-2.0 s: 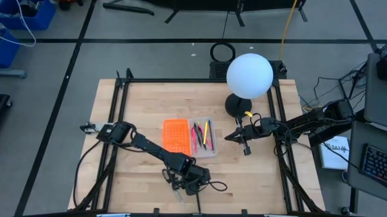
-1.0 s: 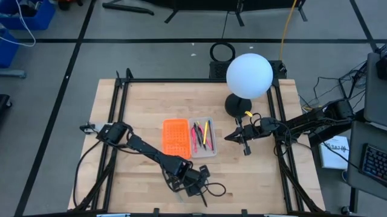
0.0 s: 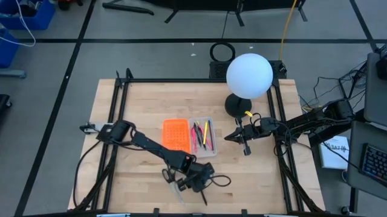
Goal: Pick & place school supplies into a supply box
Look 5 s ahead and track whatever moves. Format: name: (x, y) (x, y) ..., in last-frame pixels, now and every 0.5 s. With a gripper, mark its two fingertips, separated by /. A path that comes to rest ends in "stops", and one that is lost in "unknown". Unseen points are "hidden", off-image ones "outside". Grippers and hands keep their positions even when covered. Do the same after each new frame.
black pen: (201, 192) (203, 190) (205, 191) (202, 184) (199, 175) (199, 175) (199, 175) (199, 175) (199, 176) (197, 177) (191, 179)
robot's left gripper: (207, 182)/(200, 186) (203, 180)/(197, 184) (200, 182)/(199, 183) (203, 181)/(202, 181) (204, 160)/(203, 160) (186, 158)/(186, 158) (164, 146)/(164, 146) (158, 138)/(158, 138) (160, 132)/(160, 135) stops
robot's right gripper: (223, 138)/(223, 138) (223, 138)/(223, 138) (223, 138)/(223, 138) (223, 138)/(223, 138) (223, 138)/(223, 138) (223, 147)/(223, 147) (212, 157)/(212, 157) (203, 168)/(203, 168) (206, 172)/(204, 167) (205, 178)/(202, 172) (207, 178)/(206, 175)

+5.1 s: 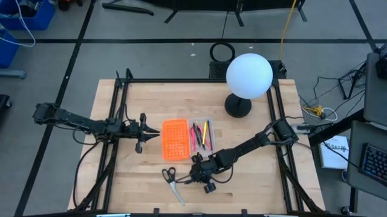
black pen: (190, 180) (198, 178) (199, 159) (203, 143) (206, 131) (207, 133) stops
robot's right gripper: (207, 179)/(207, 177) (206, 180)/(206, 179) (197, 163)/(197, 162) (200, 135)/(201, 134) (204, 128)/(205, 128) (205, 129)/(205, 129) (205, 130)/(206, 130) (199, 129)/(200, 129) (218, 115)/(219, 115) (232, 118)/(232, 118) (236, 119)/(236, 119)

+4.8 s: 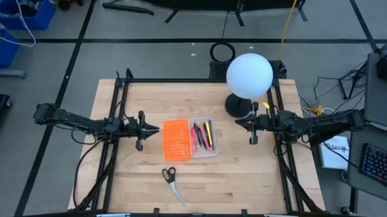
robot's left gripper: (160, 128)/(159, 131) (160, 129)/(160, 130) (159, 123)/(159, 124) (168, 142)/(168, 142) (187, 173)/(183, 176) (177, 171)/(172, 176) (172, 169)/(167, 173) (175, 173)/(169, 176) (172, 173)/(166, 176) (172, 175)/(166, 180) (170, 178)/(168, 179)
robot's right gripper: (235, 119)/(235, 119) (241, 118)/(241, 118) (242, 123)/(242, 123) (242, 122)/(242, 122) (243, 128)/(243, 128) stops

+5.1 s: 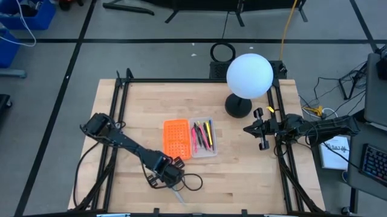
black-handled scissors: (173, 184) (175, 181) (186, 160) (197, 136) (199, 137) (200, 142) (200, 144) (198, 144) (198, 143) (201, 143) (204, 142)
clear supply box with orange lid: (190, 139) (190, 139) (190, 139) (190, 139) (190, 140) (190, 146) stops
pink pen: (194, 139) (194, 139) (194, 139) (194, 140) (195, 142) (195, 147) stops
yellow pen: (209, 134) (209, 134) (209, 134) (209, 134) (210, 136) (210, 141) stops
robot's left gripper: (171, 177)/(169, 179) (174, 174)/(173, 175) (182, 151)/(181, 152) (195, 120)/(194, 121) (202, 124)/(200, 124) (206, 131)/(205, 131) (202, 136)/(201, 136) (201, 134)/(200, 134) (199, 131)/(198, 131) (203, 131)/(200, 133) (196, 132)/(194, 133)

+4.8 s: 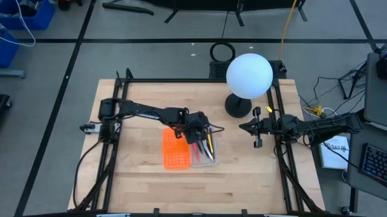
robot's left gripper: (203, 130)/(198, 131) (178, 128)/(178, 128) (150, 129)/(150, 129) (144, 128)/(144, 128) (149, 130)/(149, 130) (152, 134)/(152, 134) (155, 131)/(155, 132) stops
robot's right gripper: (239, 125)/(239, 125) (239, 126)/(239, 126) (240, 126)/(240, 126) (247, 118)/(247, 118) (245, 124)/(245, 124) stops

